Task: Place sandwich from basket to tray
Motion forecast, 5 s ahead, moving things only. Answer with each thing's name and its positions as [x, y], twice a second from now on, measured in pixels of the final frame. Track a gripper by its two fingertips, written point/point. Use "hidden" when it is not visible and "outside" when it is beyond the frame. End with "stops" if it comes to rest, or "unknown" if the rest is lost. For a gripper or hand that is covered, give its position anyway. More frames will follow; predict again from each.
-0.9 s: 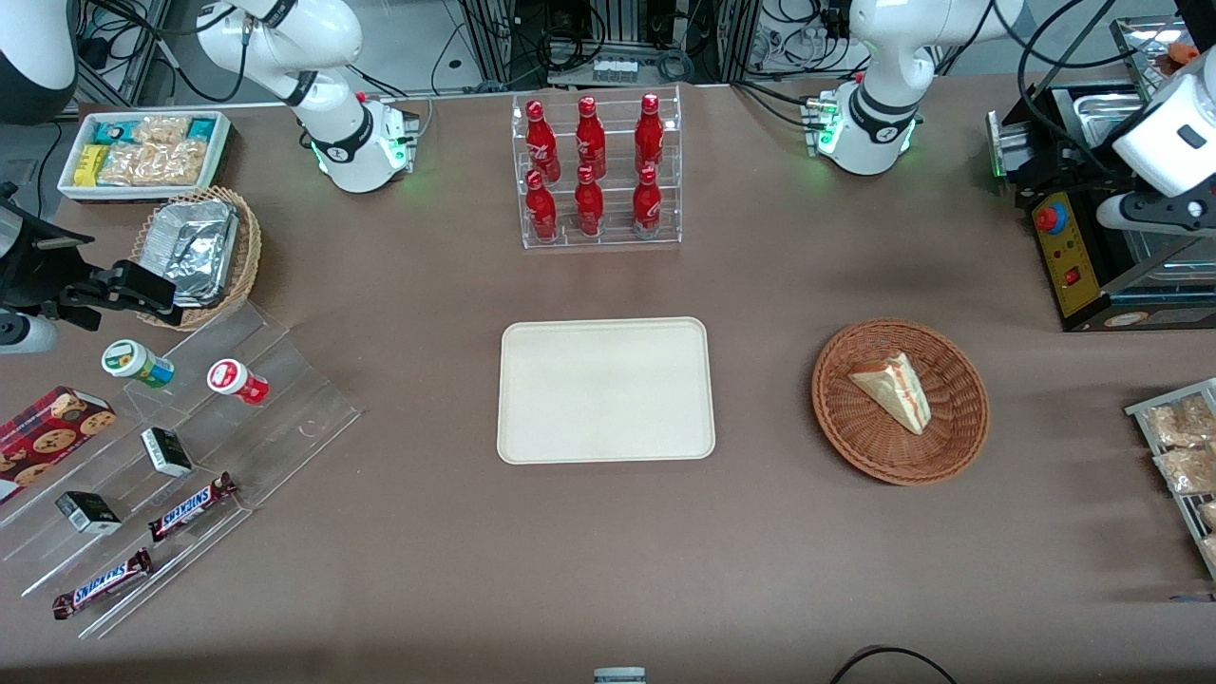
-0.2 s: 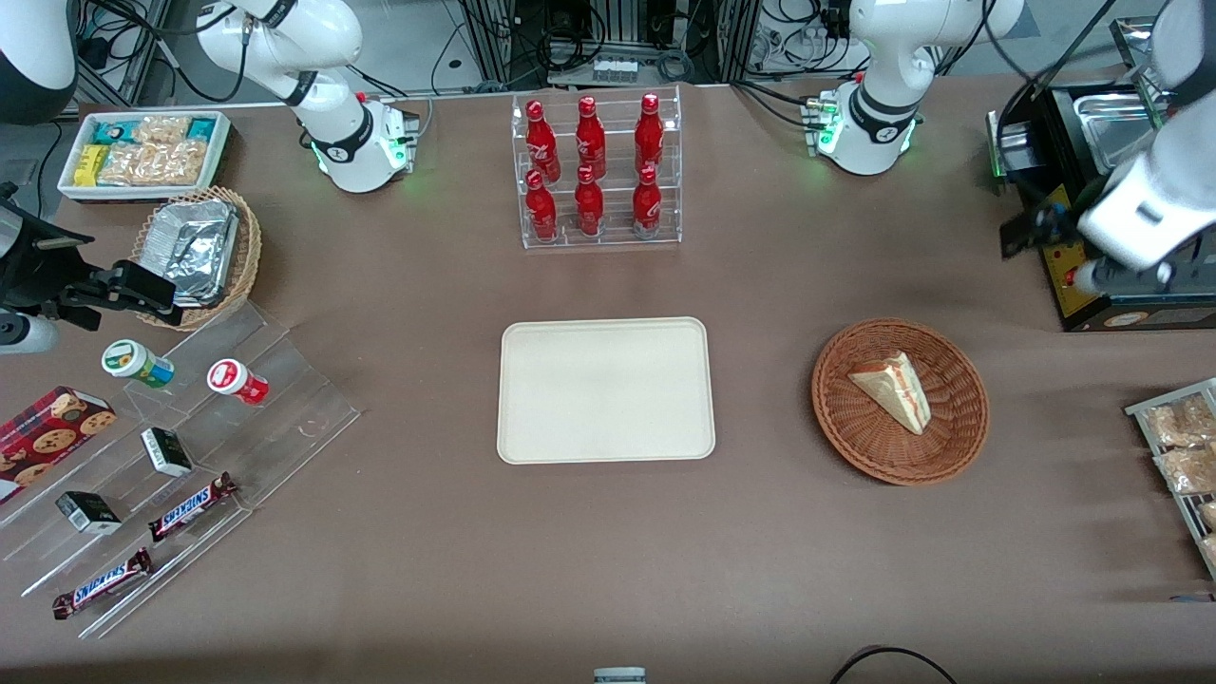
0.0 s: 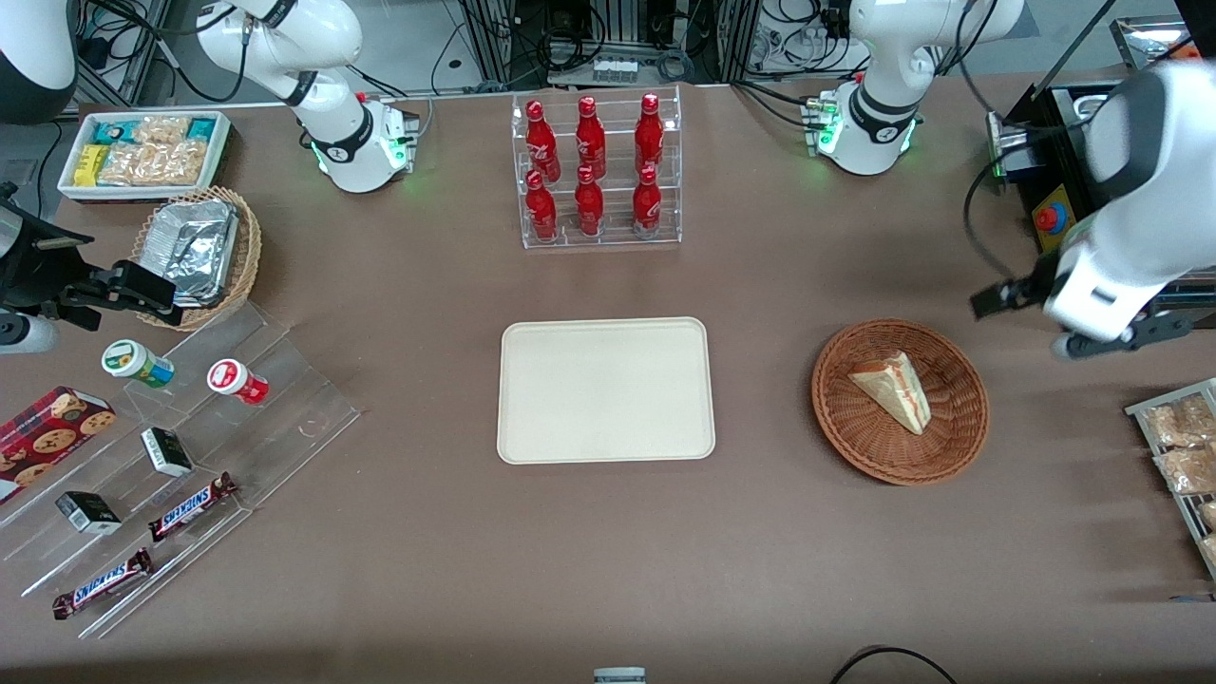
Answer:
triangular sandwich: [895, 391] [895, 391] [895, 391] [895, 391] [895, 391] [859, 367] [733, 367] [634, 367] [600, 371] stops
gripper: [981, 308]/[1047, 294] [934, 364]/[970, 327] [891, 381]/[923, 343] [883, 389]/[912, 355] [890, 382]/[901, 369] [880, 338]/[886, 333] [730, 325]/[739, 323] [618, 329]/[627, 328] [599, 343]/[606, 342] [601, 354]/[609, 354] [586, 361]/[622, 358]

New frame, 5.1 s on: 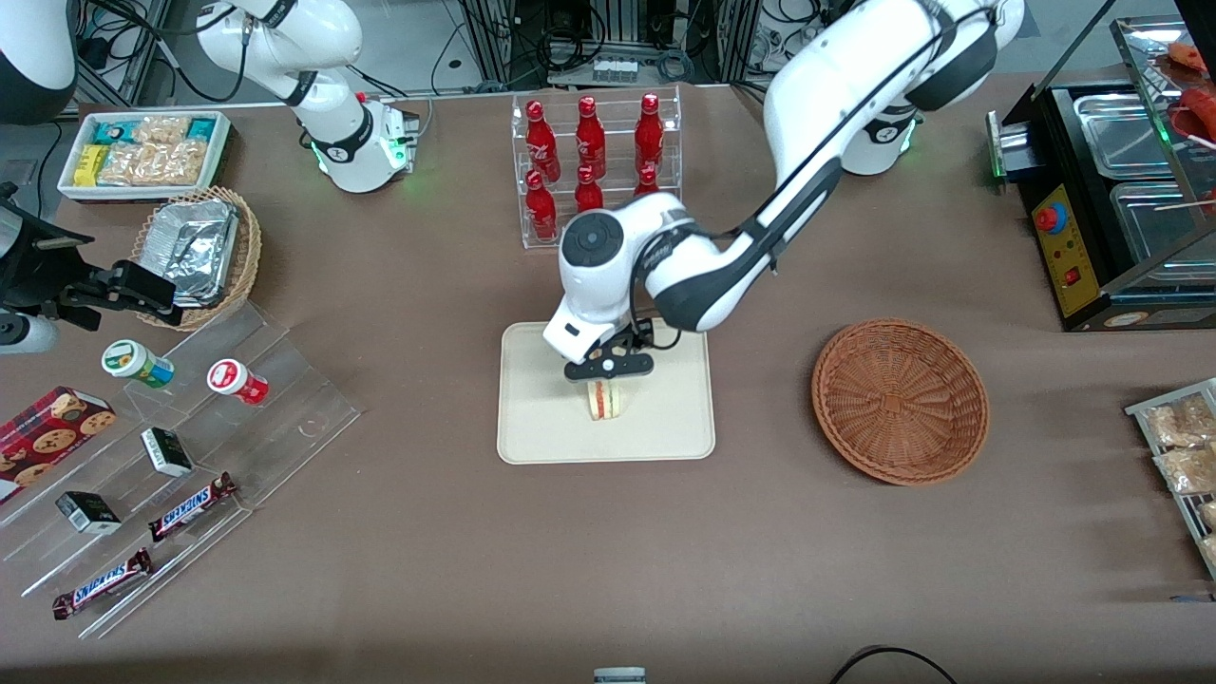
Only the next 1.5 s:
gripper: [586, 359]/[632, 354] [675, 324]/[736, 304] [827, 284]/[900, 269] [951, 264]/[1029, 254]

